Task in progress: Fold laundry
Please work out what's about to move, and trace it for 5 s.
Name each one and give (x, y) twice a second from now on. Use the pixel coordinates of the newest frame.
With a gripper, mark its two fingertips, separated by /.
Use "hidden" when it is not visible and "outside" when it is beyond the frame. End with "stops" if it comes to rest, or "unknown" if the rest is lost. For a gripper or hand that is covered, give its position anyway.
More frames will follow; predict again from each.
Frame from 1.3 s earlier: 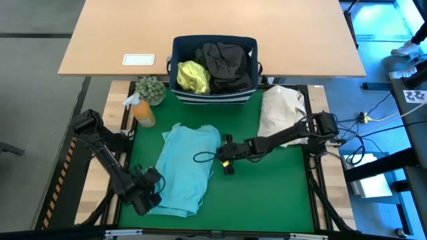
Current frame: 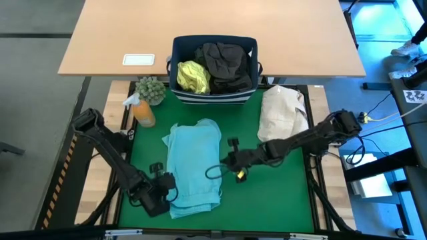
light blue shorts: (193, 169) (193, 168) (193, 168) (193, 168) (193, 168) (193, 167) (192, 166) (192, 166) (191, 163) (191, 159) (190, 157)
robot's left gripper: (171, 188)/(171, 188) (173, 202)/(173, 202) (179, 204)/(179, 204) (185, 198)/(185, 198) (188, 195)/(188, 195) (189, 193)/(189, 193) (191, 192)/(191, 192) (191, 191)/(191, 191) (190, 189)/(190, 189) (187, 191)/(187, 195) (186, 180)/(186, 192)
robot's right gripper: (220, 162)/(220, 162) (222, 171)/(222, 171) (221, 183)/(221, 182) (221, 196)/(215, 185) (217, 198)/(209, 187) (213, 200)/(206, 190) (210, 201)/(204, 191) (204, 196)/(201, 191) (204, 189)/(204, 188) (202, 177)/(202, 176) (202, 174)/(202, 174)

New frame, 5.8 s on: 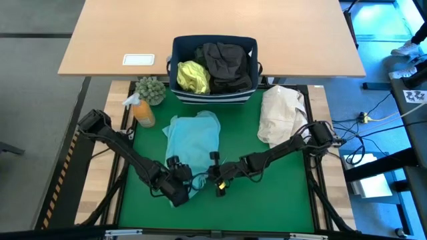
robot's left gripper: (188, 173)/(191, 185) (195, 166)/(198, 176) (196, 166)/(199, 176) (196, 164)/(199, 173) (202, 163)/(205, 173) (195, 168)/(196, 178) (189, 171)/(189, 184) (178, 176)/(178, 190) (176, 184)/(177, 198) (181, 186)/(182, 200) (187, 187)/(189, 200)
robot's right gripper: (200, 178)/(200, 177) (200, 183)/(199, 180) (201, 182)/(199, 168) (198, 185)/(197, 170) (197, 181)/(196, 171) (196, 179)/(196, 177) (197, 179)/(196, 175) (196, 172)/(196, 171) (194, 167)/(194, 166) stops

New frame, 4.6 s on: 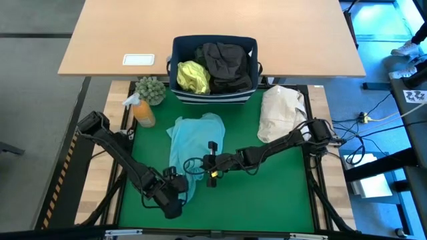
light blue shorts: (193, 156) (193, 155) (193, 154) (193, 154) (193, 154) (193, 154) (194, 153) (205, 161) (212, 167) (213, 148) (213, 128)
robot's left gripper: (183, 188)/(185, 201) (187, 186)/(191, 199) (188, 184)/(192, 197) (174, 180)/(175, 193) (173, 182)/(170, 195) (181, 182)/(177, 193) (184, 182)/(181, 190) (187, 195)/(187, 195) (189, 183)/(189, 183) (193, 148)/(193, 148) (185, 111)/(186, 111)
robot's right gripper: (194, 164)/(194, 164) (194, 164)/(194, 164) (194, 166)/(194, 165) (196, 166)/(196, 166) (196, 166)/(196, 165) (195, 165)/(195, 164) (197, 164)/(197, 164) (215, 178)/(214, 177) (225, 174)/(225, 173) (234, 139)/(234, 138) (233, 111)/(233, 110)

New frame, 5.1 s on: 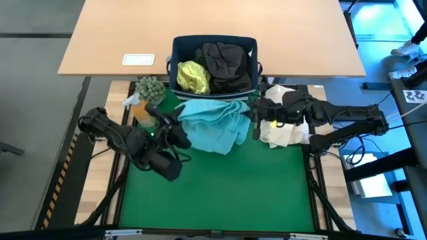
light blue shorts: (213, 124) (213, 128) (214, 117) (212, 137) (216, 170) (217, 173) (218, 167) (219, 160) (221, 148) (219, 145) (220, 145)
robot's left gripper: (184, 106)/(185, 106) (186, 108)/(186, 109) (186, 95)/(186, 95) (187, 147)/(187, 147) (191, 194)/(191, 194) (195, 211)/(195, 211) (204, 201)/(204, 201) (199, 168)/(199, 168) (201, 151)/(201, 152) (198, 149)/(198, 149) (198, 147)/(198, 147)
robot's right gripper: (233, 107)/(233, 106) (232, 114)/(232, 113) (230, 97)/(230, 97) (228, 149)/(228, 148) (235, 193)/(235, 192) (237, 200)/(237, 199) (233, 191)/(233, 191) (233, 155)/(233, 154) (234, 138)/(235, 136) (235, 138)/(237, 133) (239, 140)/(241, 133)

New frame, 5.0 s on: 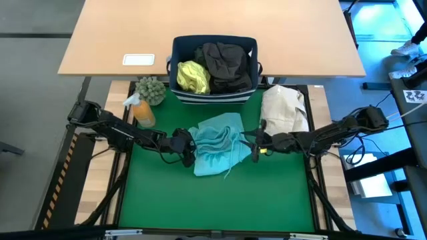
light blue shorts: (220, 145) (220, 143) (220, 143) (220, 143) (218, 144) (216, 145) (216, 147) (218, 153) stops
robot's left gripper: (198, 147)/(198, 147) (202, 141)/(202, 141) (200, 140)/(202, 142) (194, 131)/(197, 135) (197, 141)/(199, 146) (199, 160)/(199, 165) (198, 164)/(199, 169) (204, 166)/(204, 171) (209, 152)/(210, 157) (216, 143)/(214, 150) (215, 145)/(212, 151)
robot's right gripper: (239, 140)/(241, 133) (232, 156)/(233, 149) (224, 153)/(224, 150) (228, 160)/(228, 159) (227, 165)/(227, 165) (217, 157)/(217, 157) (225, 173)/(225, 173) (221, 166)/(221, 166) stops

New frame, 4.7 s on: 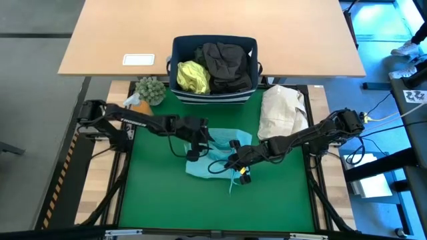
light blue shorts: (218, 154) (218, 154) (218, 154) (219, 155) (221, 156) (221, 156) (222, 154) (222, 152) (222, 153) (221, 153) (214, 169)
robot's left gripper: (215, 143)/(213, 150) (214, 146)/(212, 152) (215, 143)/(215, 143) (216, 135)/(216, 135) (212, 138)/(212, 139) (206, 169)/(205, 170) (204, 172)/(203, 174) (204, 171)/(204, 173) (206, 175)/(206, 176) (203, 169)/(203, 170) (189, 159)/(189, 160)
robot's right gripper: (224, 168)/(224, 167) (224, 166)/(224, 166) (226, 168)/(226, 168) (230, 166)/(229, 163) (229, 161)/(228, 149) (226, 151)/(226, 148) (227, 138)/(227, 138) (230, 139)/(232, 131) (239, 132)/(240, 129) (243, 142)/(243, 142) (236, 183)/(236, 183)

